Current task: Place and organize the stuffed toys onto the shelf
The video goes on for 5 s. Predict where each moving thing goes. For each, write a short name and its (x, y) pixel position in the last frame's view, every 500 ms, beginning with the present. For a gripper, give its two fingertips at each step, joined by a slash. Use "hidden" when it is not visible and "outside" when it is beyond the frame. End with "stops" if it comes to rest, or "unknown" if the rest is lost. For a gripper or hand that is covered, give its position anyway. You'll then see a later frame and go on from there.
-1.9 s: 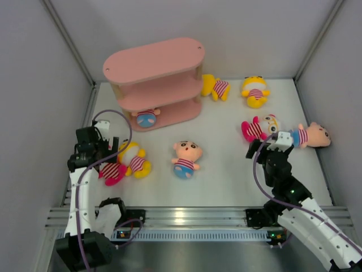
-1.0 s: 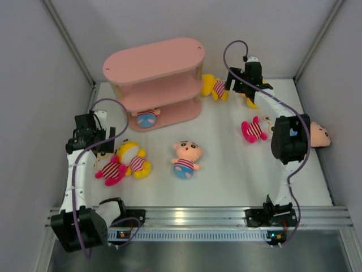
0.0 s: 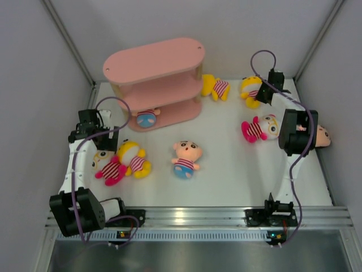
yellow frog plush: (252, 91) (249, 60) (204, 44) (179, 34) (177, 38) (174, 42) (177, 42) (184, 40) stops
robot's right gripper: (256, 99)/(258, 99) (258, 54)/(258, 55) (196, 33)/(197, 33) (185, 48)/(188, 49) (188, 53)/(190, 53) (184, 50)/(195, 52) (184, 46)/(193, 49) (198, 49)/(199, 50) (196, 47)/(205, 50) (207, 46)/(225, 45) (239, 63)/(250, 68)

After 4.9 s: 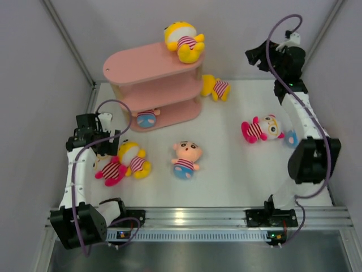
yellow frog plush: (214, 87) (210, 85) (210, 83) (236, 69) (200, 82) (154, 114) (140, 128) (138, 133) (137, 136) (138, 121) (140, 95)
robot's left gripper: (94, 148)/(115, 151) (96, 145)/(117, 148) (97, 146)/(117, 149) (100, 139)/(121, 142) (106, 133)/(128, 142) (116, 131)/(135, 143) (125, 132)/(135, 138) (122, 139)/(123, 139) (123, 140)/(123, 141) (124, 140)/(124, 141) (90, 134)/(113, 143)
robot's right gripper: (246, 53)/(258, 57) (219, 84)/(228, 89) (214, 86)/(218, 89) (245, 89)/(246, 89) (252, 76)/(253, 75) (159, 119)/(159, 118) (151, 126)/(152, 125) (168, 125)/(174, 101) (152, 125)/(155, 113) (143, 132)/(143, 131) (148, 91)/(148, 90)

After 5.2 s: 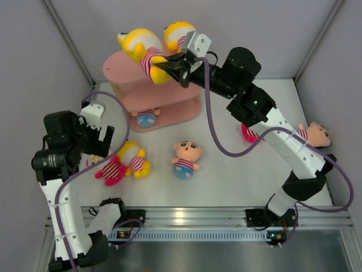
yellow frog plush: (134, 159) (134, 159) (134, 159) (134, 159) (133, 159) (133, 158) (131, 150) (129, 154) (120, 120) (109, 51) (116, 61)
robot's left gripper: (85, 135)/(109, 143) (85, 136)/(110, 144) (88, 139)/(111, 147) (107, 152)/(123, 160) (118, 145)/(131, 152) (128, 152)/(128, 152) (122, 143)/(123, 143) (122, 148)/(122, 149) (68, 128)/(98, 134) (48, 135)/(81, 139) (53, 136)/(86, 141)
robot's right gripper: (155, 62)/(156, 61) (141, 65)/(141, 64) (144, 61)/(146, 57) (142, 70)/(153, 51) (153, 67)/(169, 44) (173, 101)/(188, 72) (153, 163)/(157, 141) (138, 162)/(139, 157) (122, 122)/(123, 121) (116, 60)/(117, 59) (122, 68)/(122, 67)

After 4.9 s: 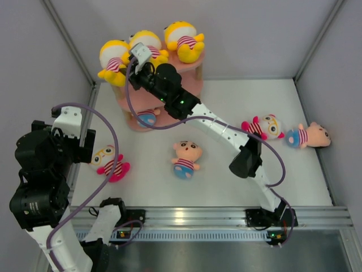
boy doll with blue shorts: (186, 159) (186, 159) (186, 159) (186, 159) (186, 159) (186, 159) (187, 159) (177, 141) (173, 122) (173, 112) (166, 106)
robot's left gripper: (52, 136)/(85, 140) (59, 137)/(90, 143) (63, 139)/(93, 145) (74, 144)/(101, 151) (90, 157)/(113, 164) (92, 163)/(114, 167) (92, 161)/(114, 164) (89, 153)/(112, 156) stops
robot's right gripper: (121, 68)/(122, 68) (127, 63)/(128, 62) (123, 67)/(131, 61) (125, 66)/(142, 51) (184, 103)/(203, 85) (192, 168)/(203, 156) (187, 174)/(192, 167) (180, 147)/(181, 147) (180, 131)/(180, 130) (179, 120)/(180, 118) (173, 112)/(174, 111)

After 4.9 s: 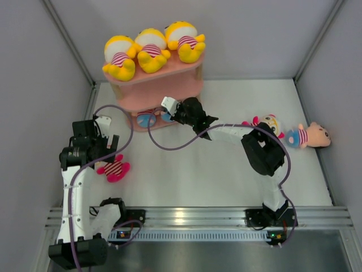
boy doll with blue shorts: (309, 137) (309, 137) (309, 137) (309, 137) (309, 137) (309, 136) (309, 134) (258, 109) (205, 110) (193, 115) (190, 110)
robot's right gripper: (173, 111)/(174, 111) (171, 116)/(171, 116) (172, 116)/(176, 109) (174, 115)/(184, 102) (227, 117)/(243, 113) (295, 133)/(302, 145) (294, 140)/(295, 141) (287, 102)/(288, 102) (202, 132)/(203, 132) (197, 131)/(198, 131) (194, 121)/(195, 121)

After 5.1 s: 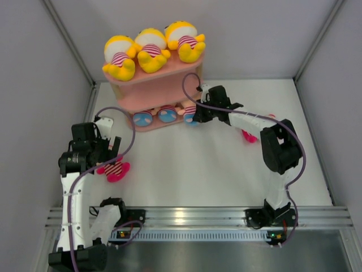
boy doll with blue shorts: (189, 108) (189, 108) (191, 110) (186, 105) (184, 103) stops
robot's left gripper: (90, 150)/(113, 155) (90, 150)/(113, 155) (90, 150)/(113, 155) (91, 151)/(113, 156) (90, 151)/(112, 157) (90, 152)/(112, 157) (90, 152)/(112, 157) (90, 152)/(112, 158) (90, 153)/(113, 158) (92, 156)/(114, 162) (93, 160)/(114, 166)
robot's right gripper: (193, 119)/(195, 119) (193, 119)/(199, 118) (199, 120)/(202, 119) (190, 114)/(192, 113) (186, 112)/(196, 109) (188, 115)/(201, 111) (195, 113)/(199, 113) (194, 109)/(197, 109) (202, 115)/(210, 115) (238, 132)/(256, 135) (243, 135)/(260, 140)

